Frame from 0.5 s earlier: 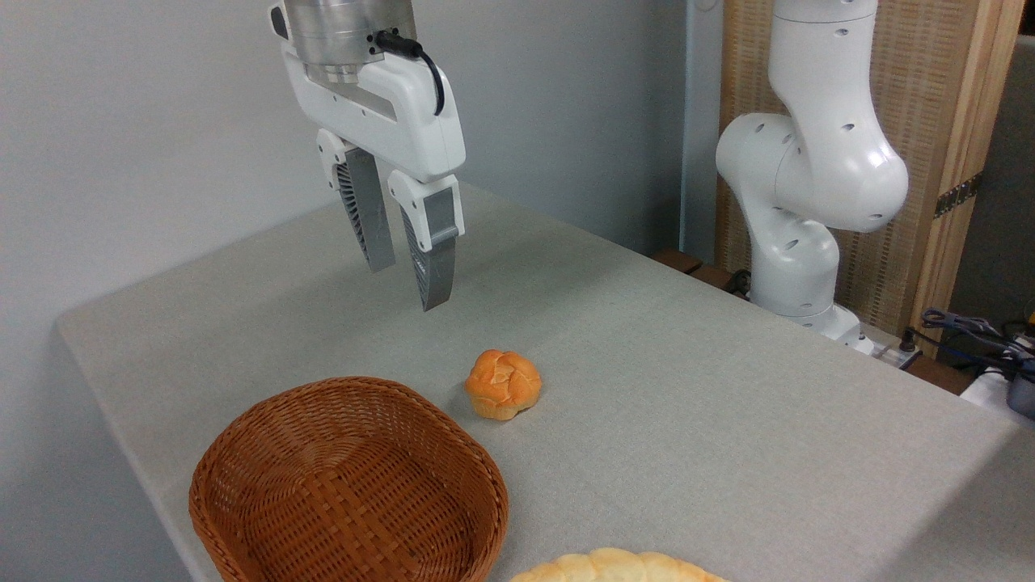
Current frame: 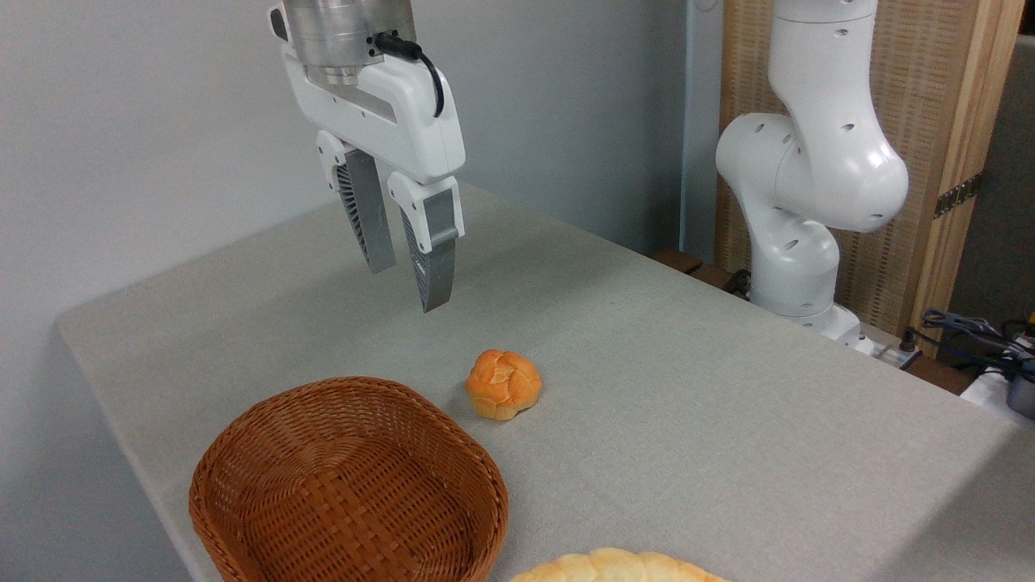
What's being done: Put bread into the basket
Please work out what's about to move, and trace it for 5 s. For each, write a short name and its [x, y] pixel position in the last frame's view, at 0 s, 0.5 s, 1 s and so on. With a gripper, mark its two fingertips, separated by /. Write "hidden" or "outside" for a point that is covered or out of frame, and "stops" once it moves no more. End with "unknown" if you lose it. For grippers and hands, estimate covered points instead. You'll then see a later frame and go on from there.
small orange bread roll: [503, 385] [503, 385] [503, 385] [503, 385] [506, 385] [506, 383] [500, 375] [482, 344] [390, 343] [312, 373] [310, 388]
robot gripper: [382, 268]/[435, 307] [422, 296]/[456, 329] [461, 323]/[478, 350] [495, 349]/[497, 372] [504, 373]/[507, 395] [506, 381]/[509, 397] [499, 371]/[501, 384] [478, 339]/[480, 350] [382, 335]/[391, 346] [296, 354]/[319, 373] [286, 354]/[320, 385]

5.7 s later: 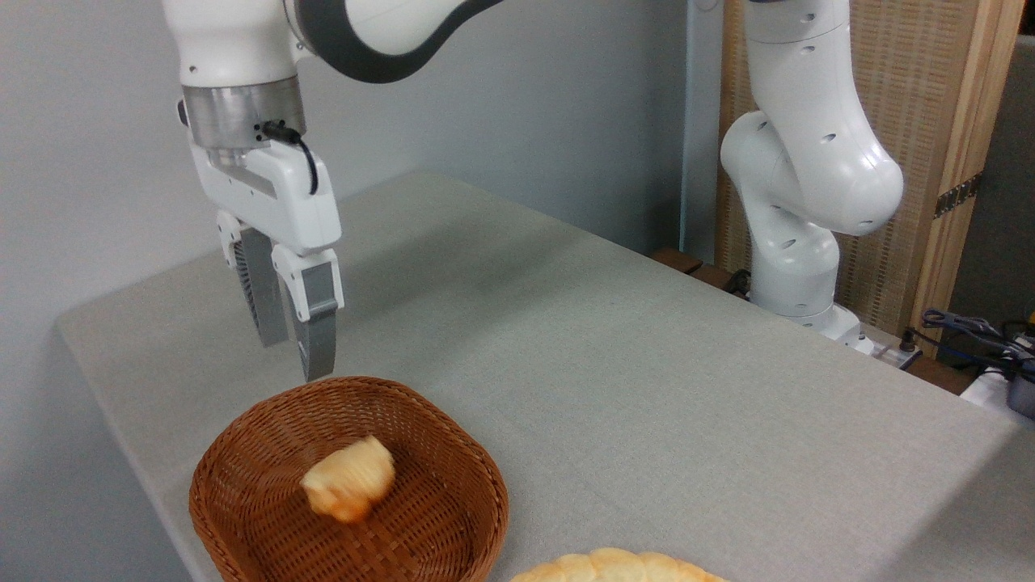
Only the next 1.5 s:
robot gripper: [275, 343]/[319, 377] [316, 310]/[362, 346] [357, 278]/[406, 316] [382, 259]/[432, 297]

